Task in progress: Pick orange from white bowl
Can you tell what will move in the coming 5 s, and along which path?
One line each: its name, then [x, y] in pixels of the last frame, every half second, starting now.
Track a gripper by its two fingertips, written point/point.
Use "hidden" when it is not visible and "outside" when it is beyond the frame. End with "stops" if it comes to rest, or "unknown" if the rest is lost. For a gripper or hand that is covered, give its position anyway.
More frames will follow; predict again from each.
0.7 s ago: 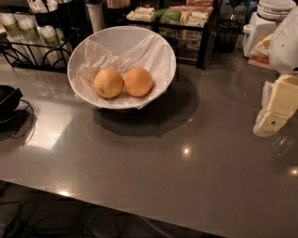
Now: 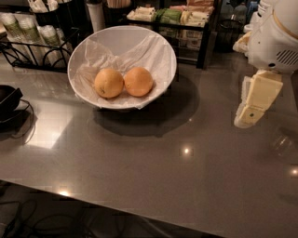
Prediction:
white gripper with cream fingers: [240, 124]/[234, 47] [219, 117]/[212, 44] [201, 110]/[195, 40] [187, 104]/[184, 38] [180, 100]/[177, 37] [166, 96]/[165, 37] [151, 92]/[152, 38] [149, 92]/[151, 37] [144, 91]/[146, 40] [142, 91]/[144, 44] [141, 89]/[143, 50]

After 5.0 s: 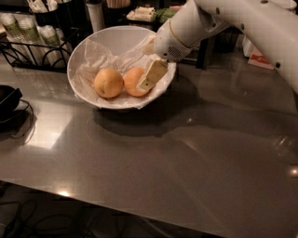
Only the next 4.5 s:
orange: [138, 82] [138, 82] [138, 82] [138, 82] [138, 82] [138, 81] [138, 81] [138, 80] [137, 79] [138, 72]
white gripper with cream fingers: [141, 89]/[143, 50] [139, 91]/[141, 53] [137, 94]/[139, 55] [137, 97]/[138, 60] [136, 99]/[137, 64] [136, 98]/[138, 65] [135, 97]/[138, 66] [135, 96]/[139, 64] [135, 95]/[139, 63] [137, 89]/[141, 55]

